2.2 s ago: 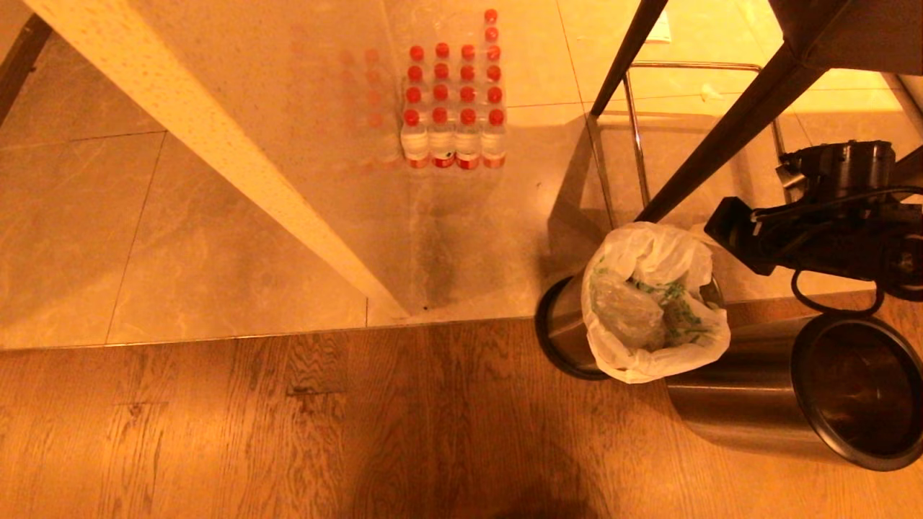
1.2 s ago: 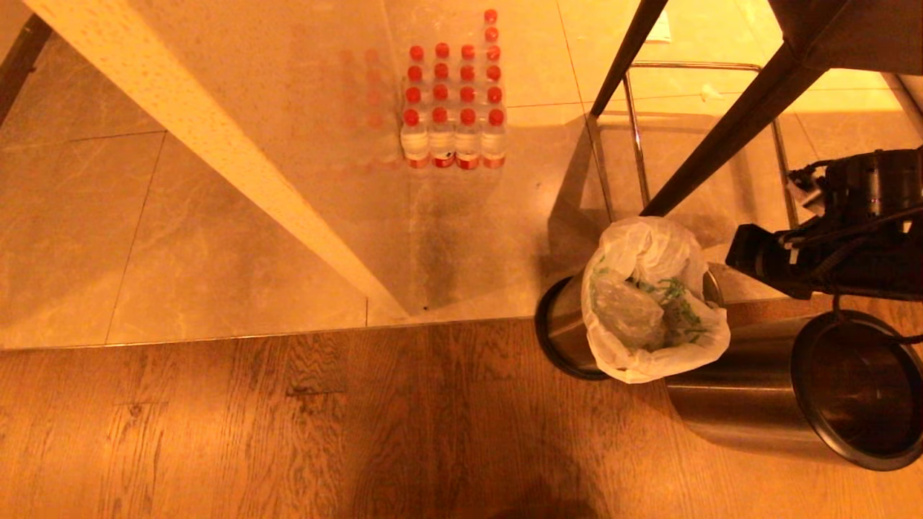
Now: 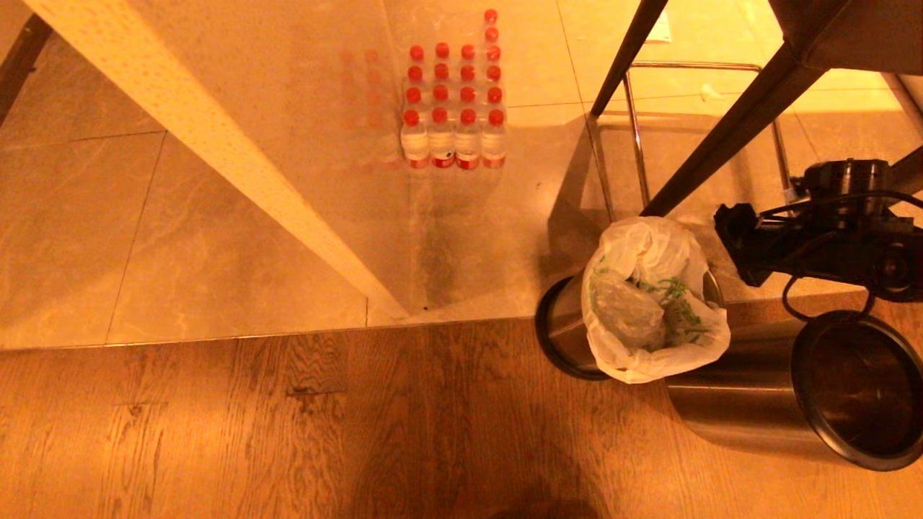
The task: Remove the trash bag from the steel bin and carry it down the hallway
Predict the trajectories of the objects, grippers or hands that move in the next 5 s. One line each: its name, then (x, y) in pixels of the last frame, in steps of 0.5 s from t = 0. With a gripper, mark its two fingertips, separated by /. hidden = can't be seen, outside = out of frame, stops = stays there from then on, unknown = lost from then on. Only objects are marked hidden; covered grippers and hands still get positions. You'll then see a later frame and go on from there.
robot's right gripper: (683, 219)/(710, 263) (674, 224)/(701, 270) (663, 214)/(687, 261) (657, 209)/(680, 255) (643, 203)/(666, 248) (642, 207)/(662, 242) (652, 227)/(653, 228) (660, 238)/(661, 239) (664, 233)/(665, 234) (656, 259)/(657, 260) (654, 304)/(655, 305)

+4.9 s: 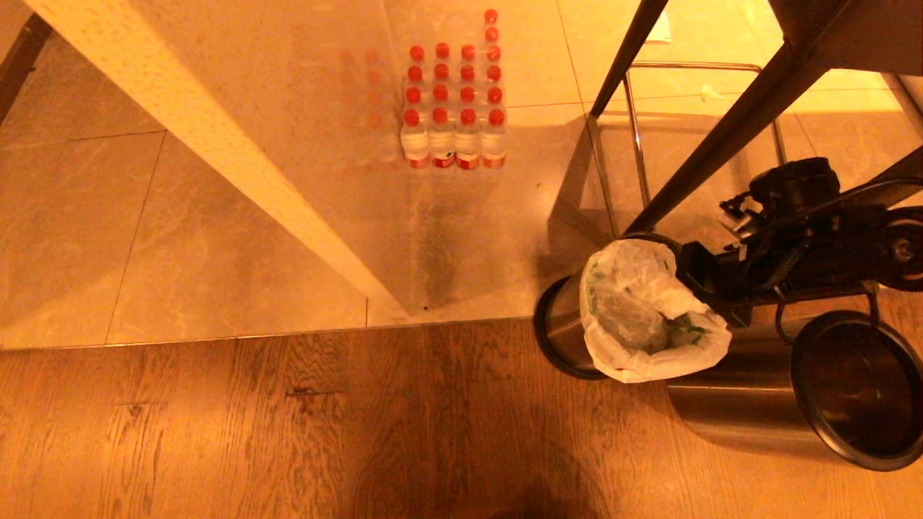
white plastic trash bag with green print: (649, 314) (643, 323) (643, 324) (665, 312) (715, 301) (772, 316) (790, 355) (798, 384) (803, 393) stops
robot's right gripper: (654, 296)/(655, 297) (649, 345)/(650, 346) (643, 352)/(645, 353) (683, 296)/(685, 297) (779, 226)/(781, 227) outside outside outside outside outside outside

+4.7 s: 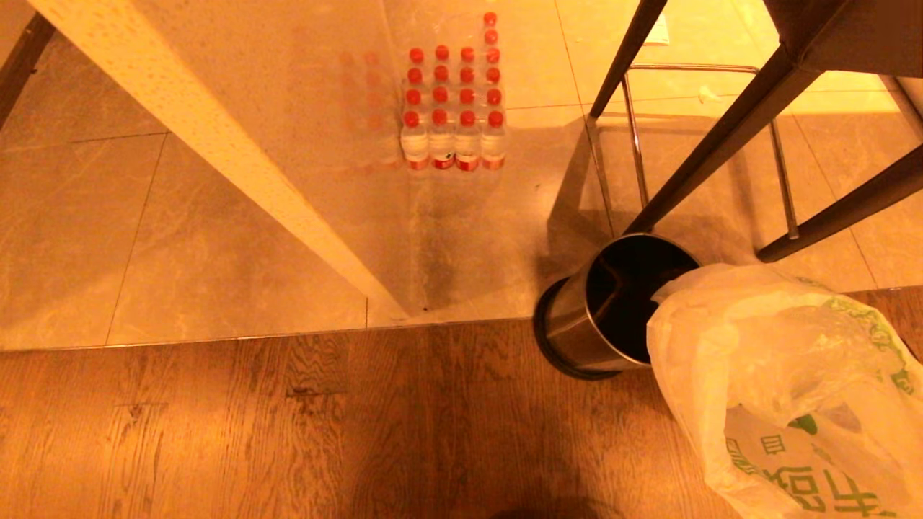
white plastic trash bag with green print: (798, 395) (797, 395) (785, 399) (783, 426) (782, 455) (785, 496) (822, 505) (823, 511) (832, 510) (866, 509) (874, 510)

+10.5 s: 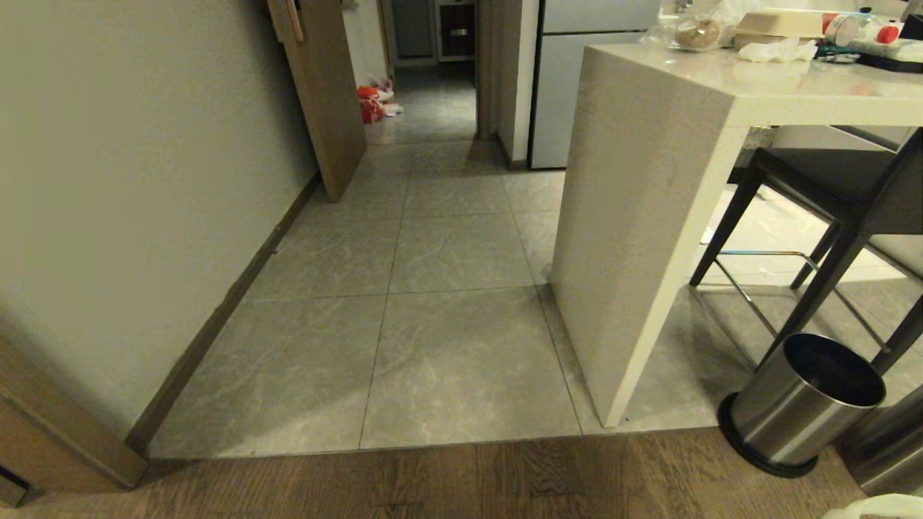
white plastic trash bag with green print: (880, 512) (880, 512) (880, 512) (880, 512) (880, 512) (880, 512) (881, 512) (882, 512) (881, 511) (877, 512) (842, 510)

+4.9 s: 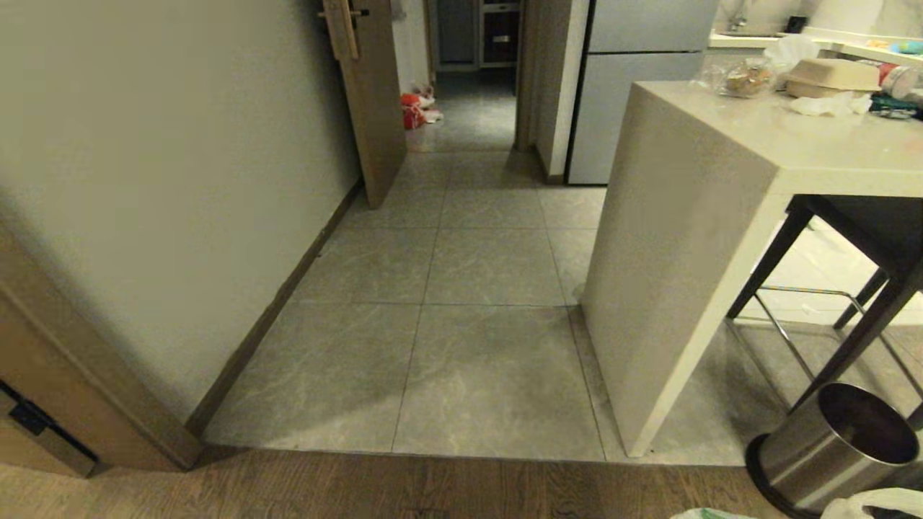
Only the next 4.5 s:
white plastic trash bag with green print: (836, 509) (865, 513) (847, 511) (876, 511) stops

